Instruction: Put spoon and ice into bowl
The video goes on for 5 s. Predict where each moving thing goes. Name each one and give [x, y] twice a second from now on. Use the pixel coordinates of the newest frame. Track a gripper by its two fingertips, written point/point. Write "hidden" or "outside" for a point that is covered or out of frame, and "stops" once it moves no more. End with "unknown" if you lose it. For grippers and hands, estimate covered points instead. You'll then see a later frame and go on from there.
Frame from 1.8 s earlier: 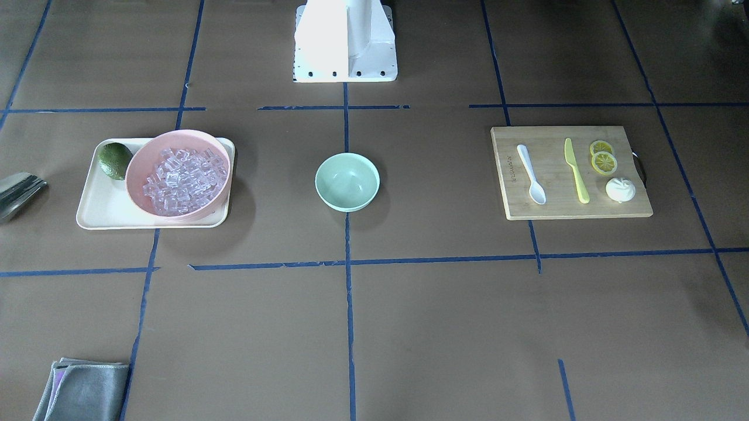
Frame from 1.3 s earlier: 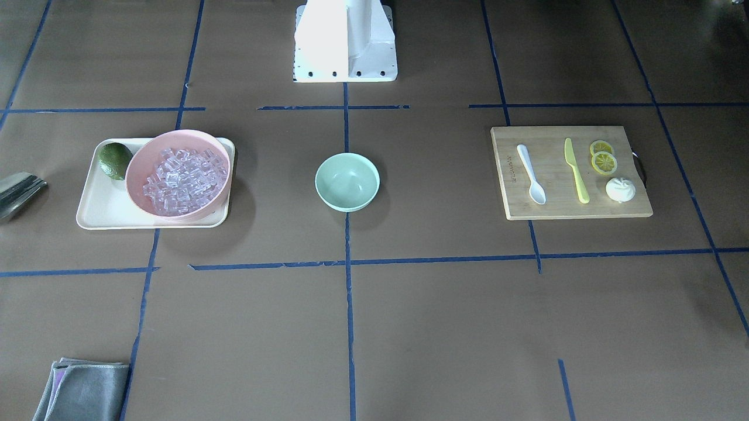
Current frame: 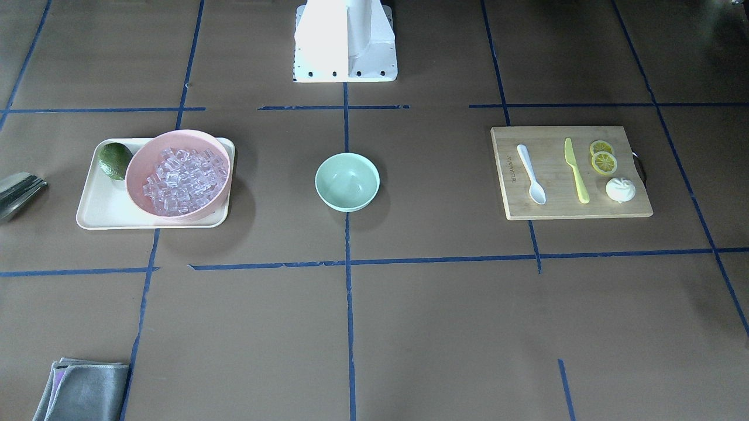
white plastic spoon: [531, 175] [531, 175] [531, 175] [531, 175] [531, 175] [531, 175] [532, 175] [522, 175] [469, 171] [417, 166] [378, 166]
robot's left gripper: outside [716, 136]/[679, 129] [606, 160]/[568, 160] [565, 174]/[528, 175] [552, 173]/[518, 174] [546, 173]/[514, 175] [543, 175]/[517, 176] [534, 176]/[522, 176] [519, 177]/[513, 177] [445, 170]/[438, 170] [356, 156]/[350, 156]

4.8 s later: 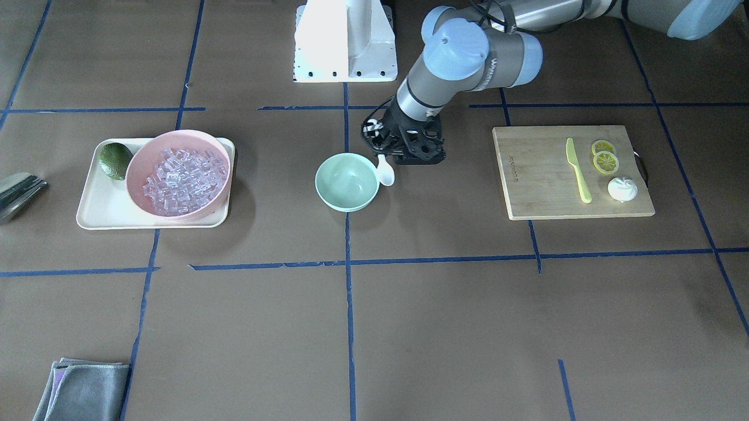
white plastic spoon: [383, 164] [368, 169] [354, 174] [348, 175] stops
clear ice cube: [173, 179] [173, 179] [173, 179] [173, 179] [173, 179] [173, 179] [173, 179] [173, 179] [173, 179] [173, 179] [232, 160]
robot's left gripper: [381, 155]/[374, 155] [337, 161]/[331, 161] [340, 168]/[331, 168] [366, 165]/[332, 163] [414, 142]/[380, 138] [449, 132]/[414, 127] stops
robot's right gripper: outside outside outside outside [54, 134]/[11, 139] [165, 157]/[122, 159] [193, 176]/[151, 176] [196, 180]/[156, 180] [194, 183]/[163, 183] [189, 183]/[177, 183] [254, 159]/[242, 160]

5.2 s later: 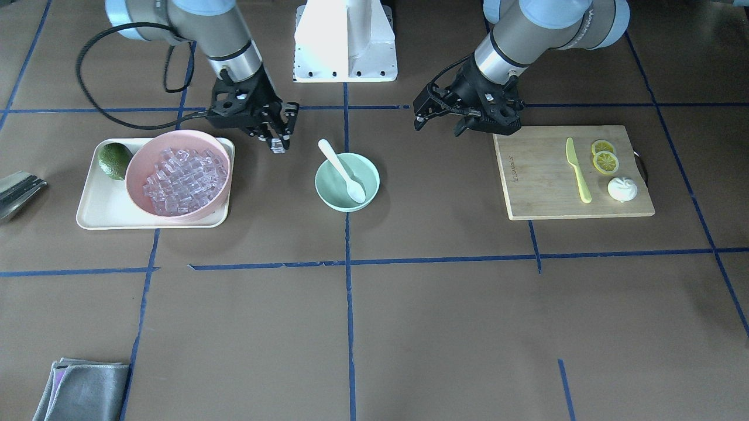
clear ice cube: [277, 146] [309, 155] [340, 164] [352, 180] [355, 188] stops
robot's left gripper: [454, 134]/[417, 129] [455, 134]/[417, 128] [457, 132]/[420, 127] [498, 127]/[461, 120] [595, 127]/[559, 116] [699, 141]/[660, 127] outside/[728, 135] outside outside/[748, 131] outside/[747, 129] outside/[745, 124]
robot's right gripper: [300, 146]/[289, 147] [348, 154]/[337, 154] [359, 158]/[337, 157] [322, 151]/[281, 149] [171, 148]/[128, 149] [9, 144]/outside outside outside outside outside outside

